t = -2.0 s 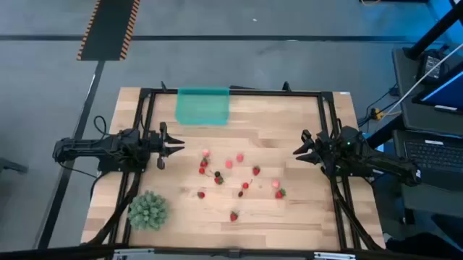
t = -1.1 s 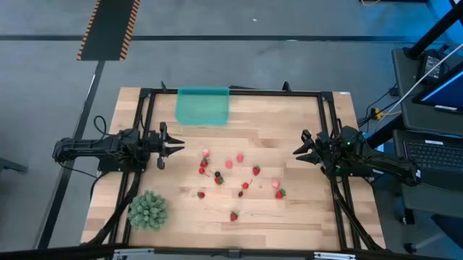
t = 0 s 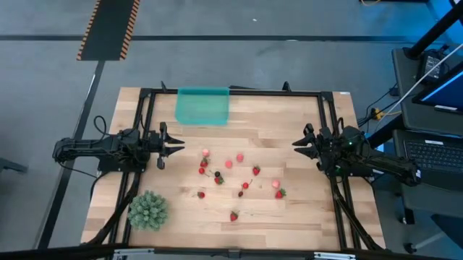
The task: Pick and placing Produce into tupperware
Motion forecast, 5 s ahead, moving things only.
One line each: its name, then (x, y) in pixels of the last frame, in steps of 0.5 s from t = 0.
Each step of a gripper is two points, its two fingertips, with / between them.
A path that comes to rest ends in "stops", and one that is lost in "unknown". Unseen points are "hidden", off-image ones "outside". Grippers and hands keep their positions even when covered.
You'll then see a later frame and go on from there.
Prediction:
robot's left gripper: (185, 144)/(185, 147) (185, 144)/(185, 147) (185, 143)/(185, 147) (185, 143)/(185, 147) (182, 129)/(184, 137) stops
robot's right gripper: (295, 149)/(293, 145) (294, 149)/(293, 144) (297, 150)/(293, 141) (297, 151)/(292, 140) (296, 149)/(293, 137) (297, 149)/(293, 139) (295, 174)/(291, 166) (290, 199)/(291, 189) (286, 203)/(286, 192) (284, 197)/(284, 187) (283, 195)/(283, 185)

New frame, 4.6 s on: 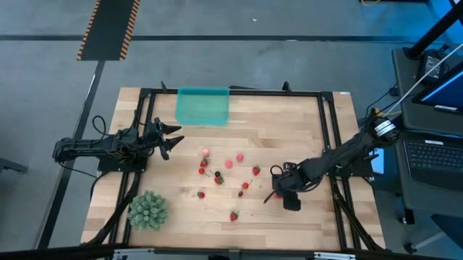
large red strawberry: (280, 194) (280, 194) (280, 194) (280, 194) hidden hidden hidden (271, 194) (250, 155) (230, 116) (214, 94)
robot's right gripper: (284, 196)/(284, 186) (283, 195)/(283, 185) (281, 196)/(280, 187) (281, 195)/(281, 188) (281, 194)/(280, 190) (282, 194)/(281, 189) (282, 192)/(282, 190) (275, 193)/(275, 193) (248, 161)/(248, 161) (230, 101)/(230, 101) (215, 96)/(215, 96)

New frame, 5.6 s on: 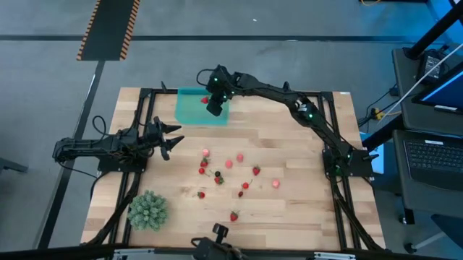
large red strawberry: (205, 100) (195, 110) (186, 119) (182, 120) (178, 122) (176, 122) (176, 122) (176, 121) (175, 117) (173, 109) (183, 99)
robot's left gripper: (182, 127)/(185, 137) (177, 119)/(182, 127) (174, 115)/(180, 124) (175, 116)/(181, 125) (177, 117)/(181, 125) (177, 118)/(181, 125) (178, 120)/(180, 124) (178, 119)/(180, 124) (178, 119)/(180, 124) (173, 108)/(176, 112) (183, 93)/(187, 98)
robot's right gripper: (211, 101)/(211, 101) (206, 105)/(206, 105) (190, 119)/(190, 119) (183, 123)/(183, 123) (182, 124)/(182, 124) (183, 124)/(182, 124) (183, 124)/(183, 124) (183, 125)/(183, 123) (197, 111)/(197, 106) (236, 83)/(236, 76) (260, 87)/(261, 81)

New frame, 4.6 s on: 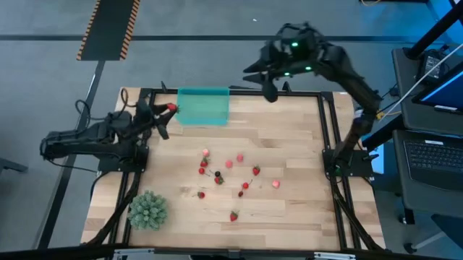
large red strawberry: (173, 108) (185, 97) (193, 91) hidden hidden hidden hidden hidden hidden hidden hidden
robot's left gripper: (174, 104)/(178, 109) (185, 92)/(190, 96) (193, 89)/(196, 91) (195, 90)/(198, 91) (191, 95)/(195, 97) (191, 101)/(196, 103) (189, 98)/(194, 101) (187, 99)/(191, 102) (186, 99)/(192, 103) (186, 94)/(193, 99) (185, 115)/(190, 121)
robot's right gripper: (244, 78)/(244, 72) (262, 90)/(262, 83) (264, 92)/(264, 86) stops

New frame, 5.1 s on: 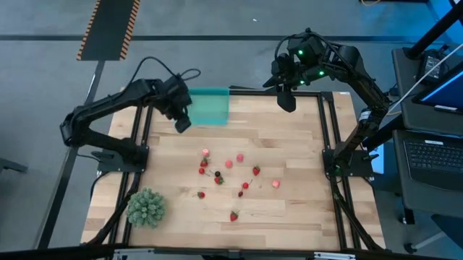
robot's left gripper: (186, 119)/(190, 126) (194, 138)/(196, 146) (209, 147)/(212, 156) (224, 151)/(225, 159) (204, 155)/(205, 163) (203, 156)/(206, 165) (203, 157)/(207, 165) (203, 157)/(206, 165) (203, 158)/(205, 165) (203, 159)/(205, 164) (203, 149)/(205, 155)

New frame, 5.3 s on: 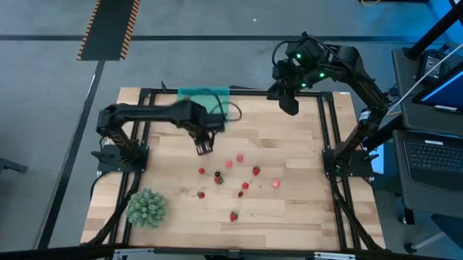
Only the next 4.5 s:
robot's left gripper: (200, 131)/(202, 137) (190, 95)/(194, 100) (190, 90)/(194, 93) (194, 98)/(198, 101) (195, 98)/(199, 101) (196, 101)/(200, 104) (192, 98)/(196, 102) (191, 97)/(196, 102) (190, 95)/(195, 100) (178, 103)/(184, 108)

